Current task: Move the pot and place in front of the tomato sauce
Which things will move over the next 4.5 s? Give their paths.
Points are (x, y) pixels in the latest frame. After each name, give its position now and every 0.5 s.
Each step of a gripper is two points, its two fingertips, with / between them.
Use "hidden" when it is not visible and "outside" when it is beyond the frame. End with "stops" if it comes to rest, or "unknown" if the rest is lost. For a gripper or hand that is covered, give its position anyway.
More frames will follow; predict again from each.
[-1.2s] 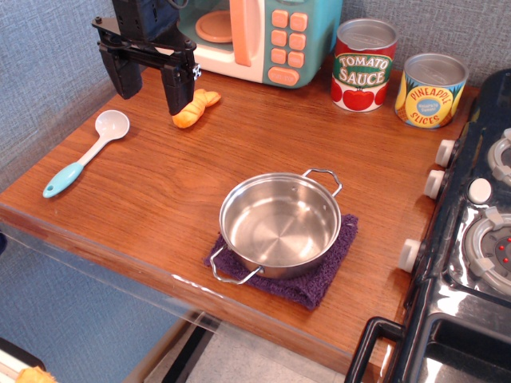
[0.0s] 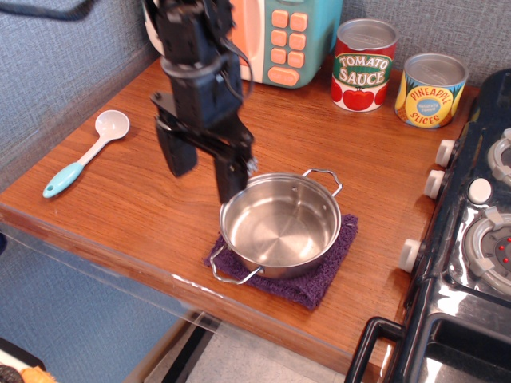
steel pot with two handles: (279, 227) (279, 226) (276, 225) (285, 217) (315, 140) (291, 126) (279, 121) (282, 128) stops
black robot gripper: (183, 172)/(232, 199) (199, 206)/(242, 230) (215, 224)/(236, 236) (229, 210)/(240, 217) (257, 144)/(268, 152) (241, 130)/(251, 135) (232, 125)/(244, 129) (228, 125)/(255, 130) (209, 102)/(256, 115) (193, 106)/(244, 124)

